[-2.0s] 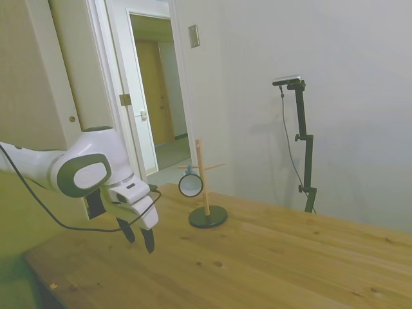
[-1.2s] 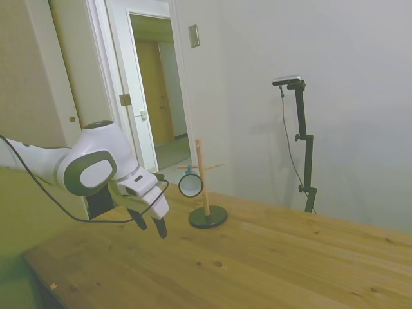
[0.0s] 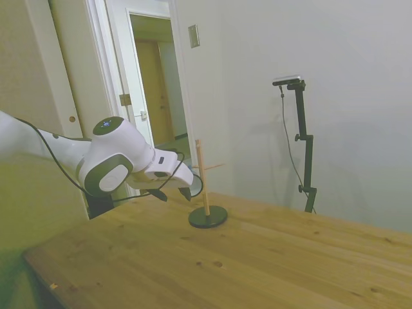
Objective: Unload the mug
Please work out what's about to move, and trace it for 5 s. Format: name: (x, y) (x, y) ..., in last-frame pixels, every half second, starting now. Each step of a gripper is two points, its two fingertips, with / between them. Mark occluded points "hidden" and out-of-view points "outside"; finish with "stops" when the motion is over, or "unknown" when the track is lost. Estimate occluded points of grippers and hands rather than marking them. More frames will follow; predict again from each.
gripper: (189, 199)/(167, 199) (199, 192)/(177, 194) (196, 193)/(174, 194) (196, 190)/(174, 191) (193, 192)/(171, 195) (191, 189)/(171, 194) (189, 186)/(169, 191) (188, 186)/(171, 190) (184, 186)/(177, 188) (181, 187)/(181, 187) (181, 187)/(181, 187)

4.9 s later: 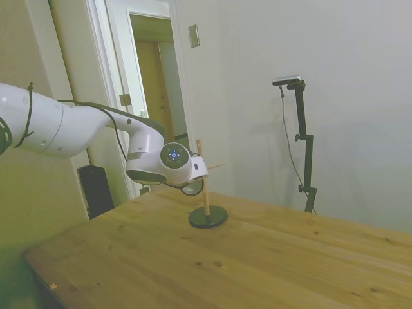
blue mug: (192, 182) (188, 182) (184, 181) (178, 185) (172, 192) (166, 203) (168, 218) (165, 228) (168, 237) (171, 240) (173, 241)
gripper: (181, 187)/(181, 187) (180, 186)/(180, 186) (175, 186)/(175, 186) (166, 186)/(166, 186) (159, 192)/(159, 192) (156, 206)/(156, 206) (157, 216)/(157, 216) (154, 229)/(154, 229) (158, 235)/(158, 235) (161, 238)/(161, 238) (165, 239)/(165, 239)

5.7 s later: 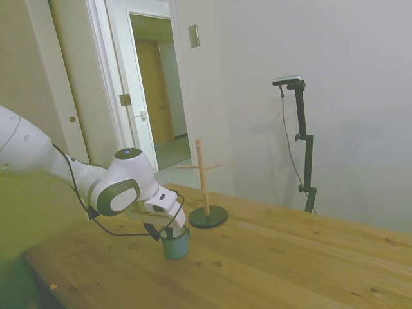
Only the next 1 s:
gripper: (169, 240)/(160, 238) (173, 238)/(155, 234) (171, 223)/(150, 220)

